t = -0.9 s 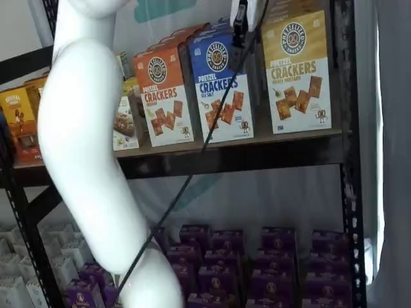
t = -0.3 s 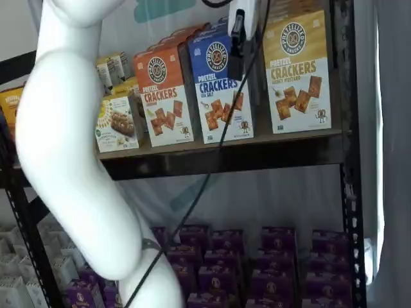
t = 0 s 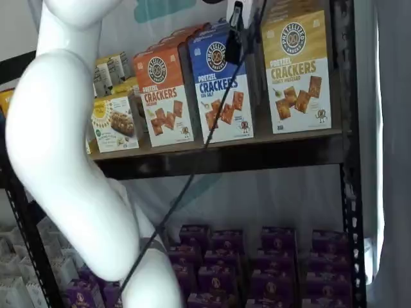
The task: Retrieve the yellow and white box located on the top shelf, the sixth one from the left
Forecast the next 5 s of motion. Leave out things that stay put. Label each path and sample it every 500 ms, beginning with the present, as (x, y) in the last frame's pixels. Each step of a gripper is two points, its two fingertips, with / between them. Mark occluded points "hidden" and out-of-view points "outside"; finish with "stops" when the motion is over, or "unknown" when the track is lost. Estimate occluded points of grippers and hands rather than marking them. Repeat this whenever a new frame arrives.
robot gripper: (232, 63)/(250, 53) (241, 48)/(259, 42) (252, 45)/(267, 40) (262, 44)/(274, 38) (271, 42)/(282, 38) (276, 44)/(285, 40) (277, 47)/(286, 43) (277, 49)/(286, 45) (277, 51)/(286, 47) stops

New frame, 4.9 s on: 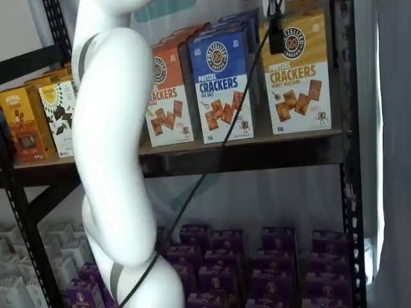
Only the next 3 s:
yellow and white pretzel cracker box: (297, 76) (297, 76) (297, 76) (294, 74) (286, 74) (267, 88) (256, 96)
robot gripper: (277, 53)/(285, 49) (278, 52)/(285, 49) (278, 51)/(284, 49) (273, 48)/(280, 46) (264, 48)/(271, 46) (242, 62)/(251, 59) (231, 70)/(241, 67)

